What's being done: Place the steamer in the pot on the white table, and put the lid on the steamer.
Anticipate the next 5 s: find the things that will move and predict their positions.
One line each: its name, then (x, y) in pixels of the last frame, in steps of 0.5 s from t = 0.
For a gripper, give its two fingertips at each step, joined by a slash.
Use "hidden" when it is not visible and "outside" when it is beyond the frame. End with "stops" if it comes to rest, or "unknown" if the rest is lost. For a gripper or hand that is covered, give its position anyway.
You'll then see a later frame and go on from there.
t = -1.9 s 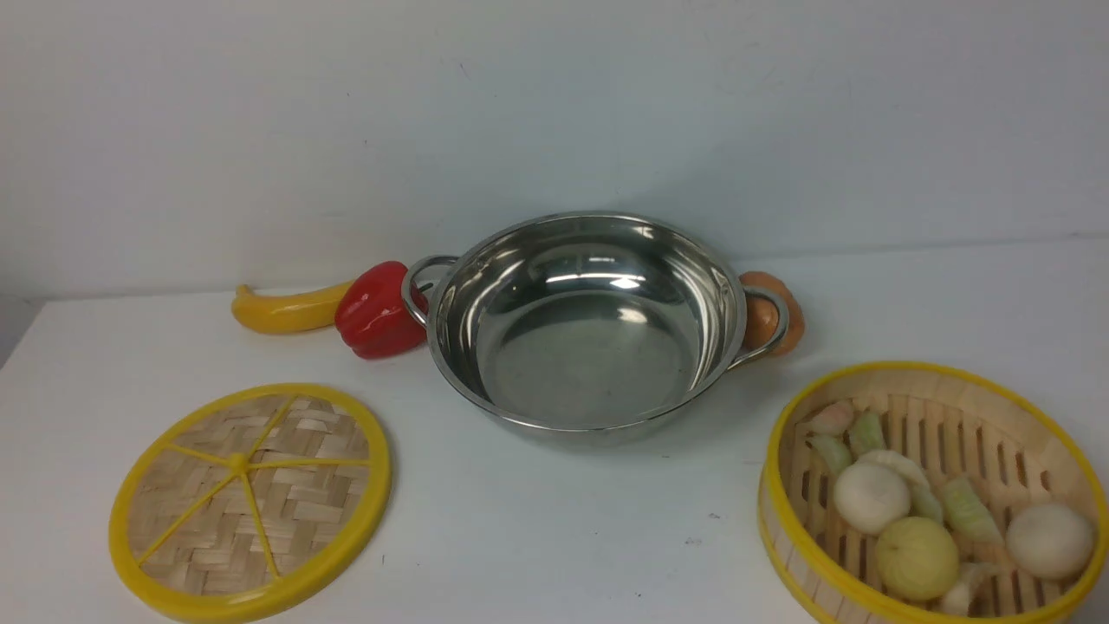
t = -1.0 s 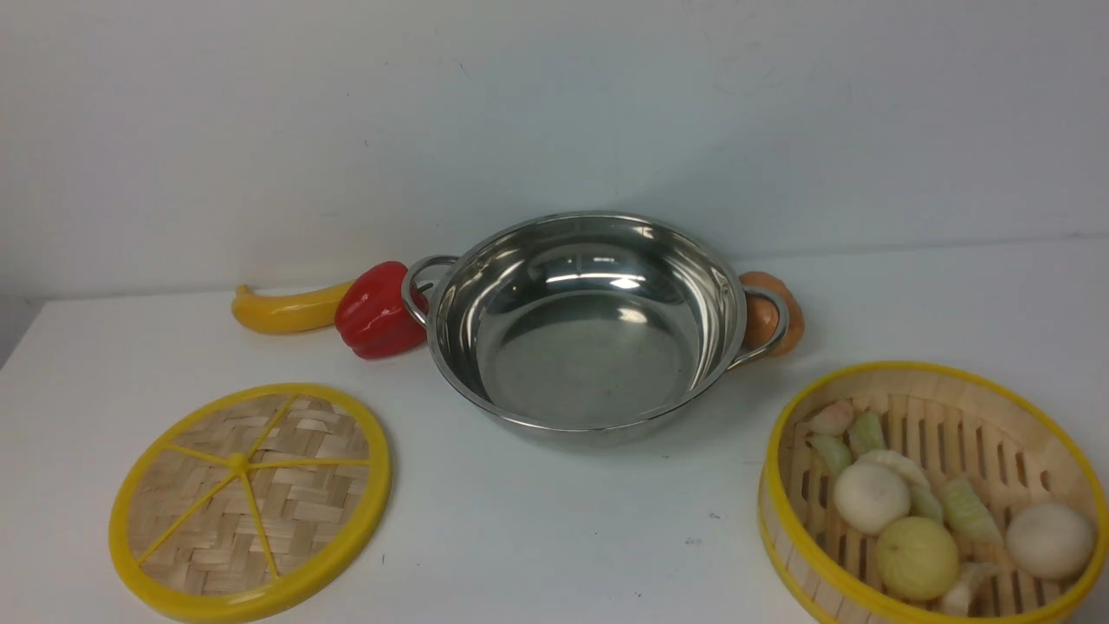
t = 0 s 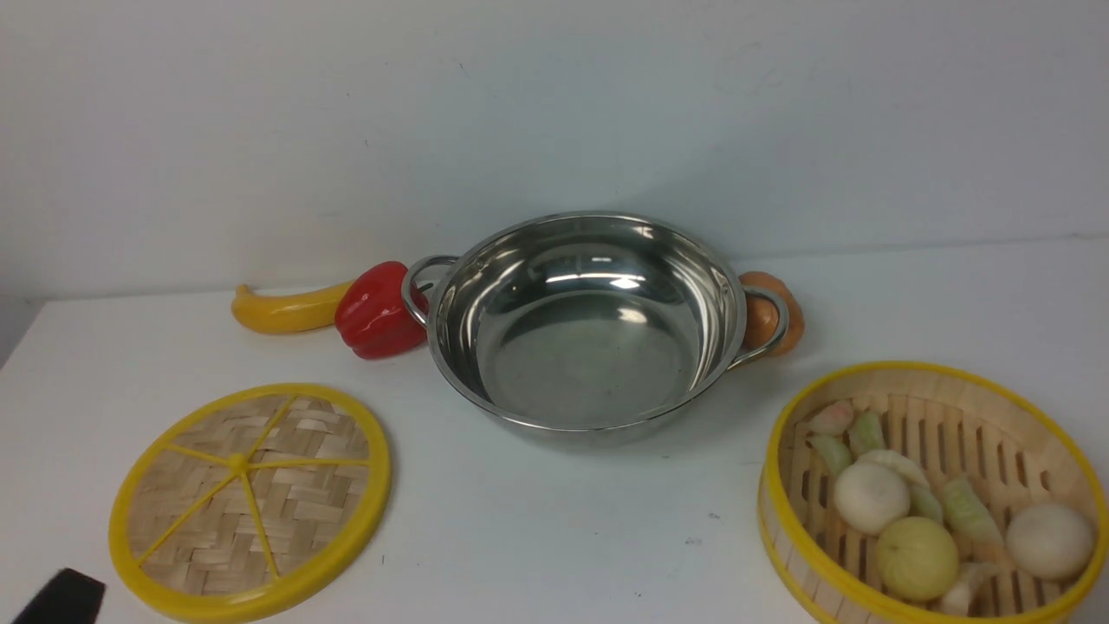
bamboo steamer basket with food: (936, 506) (936, 506) (936, 506) (936, 506) (936, 506) (948, 502) (975, 476) (916, 258) (671, 236) (598, 266) (592, 306)
robot's left gripper: (45, 593)/(59, 573) outside outside outside/(42, 378) (164, 514)/(206, 513) (164, 518)/(205, 519) (164, 518)/(205, 519) (164, 518)/(205, 519) (165, 518)/(205, 519) (175, 517)/(215, 517) (175, 514)/(216, 514)
robot's right gripper: outside outside outside outside outside (1088, 457)/outside (1094, 467)/(1103, 466) (1095, 241)/(1104, 241) (767, 203)/(774, 202) (709, 247)/(715, 246) (696, 291)/(702, 290)

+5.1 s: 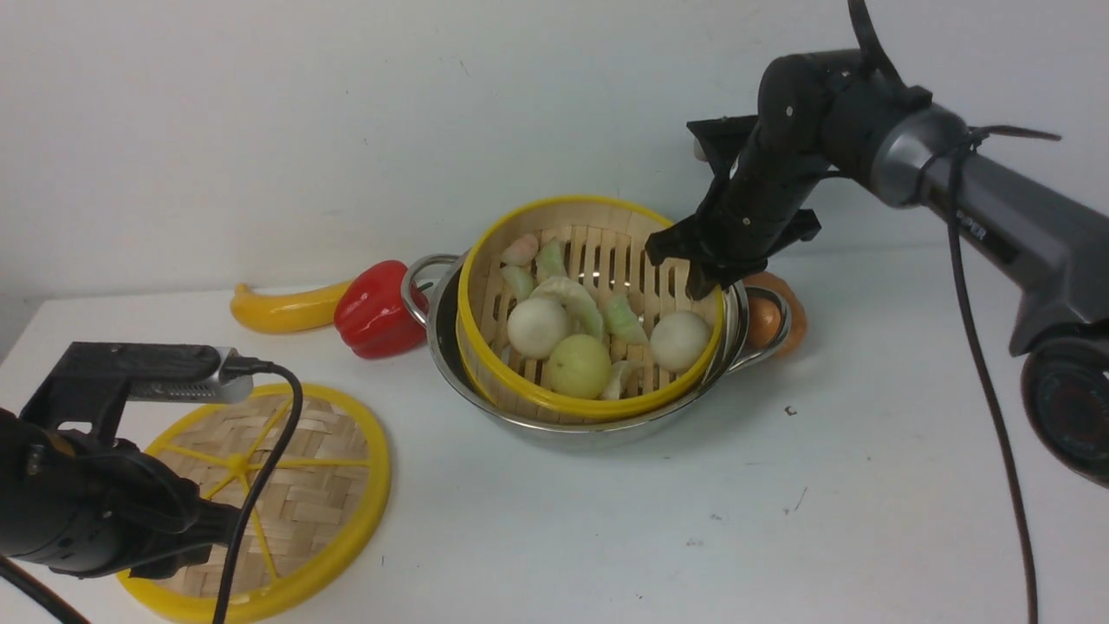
yellow-rimmed woven lid: (251, 501) (251, 501) (251, 501) (249, 502) (253, 472) (266, 397) (279, 321) (513, 222) (561, 298) (587, 305) (589, 303)
robot's left gripper: (175, 514)/(216, 514) (175, 514)/(216, 514) (176, 499)/(216, 499) (192, 404)/(230, 404) (233, 415)/(267, 416) (232, 454)/(264, 455) (200, 395)/(218, 397) (497, 167)/(513, 171) (559, 240)/(574, 244) (588, 248)/(602, 253) (591, 240)/(605, 246)
robot's right gripper: (696, 293)/(702, 292) (692, 292)/(703, 290) (676, 287)/(707, 282) outside (1016, 204)/(1071, 192) outside outside stops

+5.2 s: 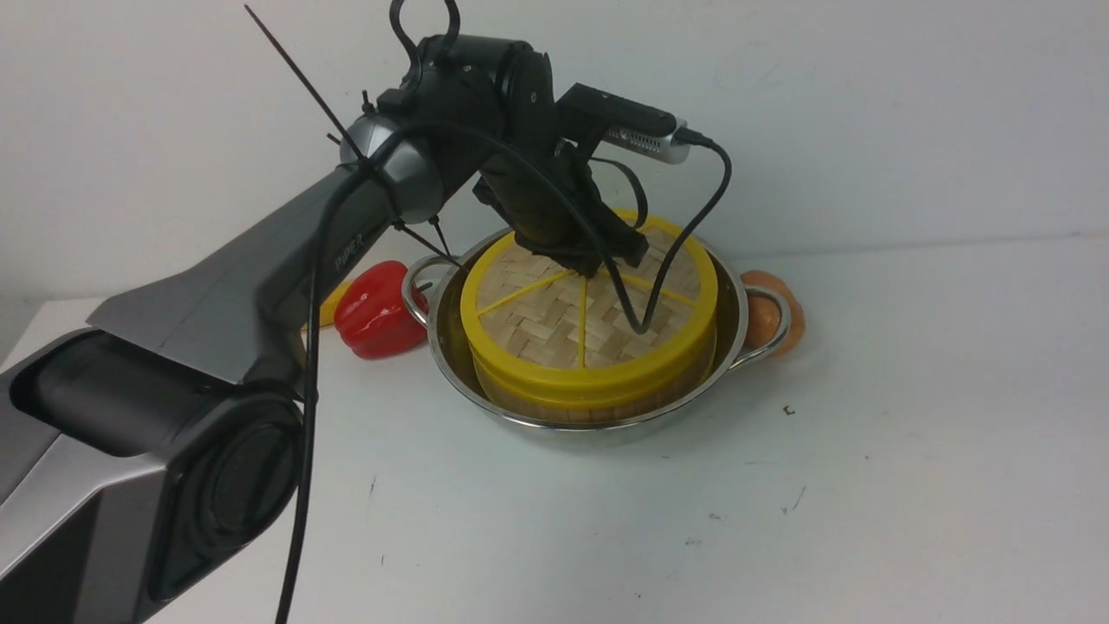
robot's left gripper: (591, 242)/(606, 247) (592, 245)/(607, 250) (593, 248)/(609, 254) (536, 160)/(596, 187) outside (130, 337)/(131, 338) outside outside/(4, 587) (2, 608)/(23, 607) stops

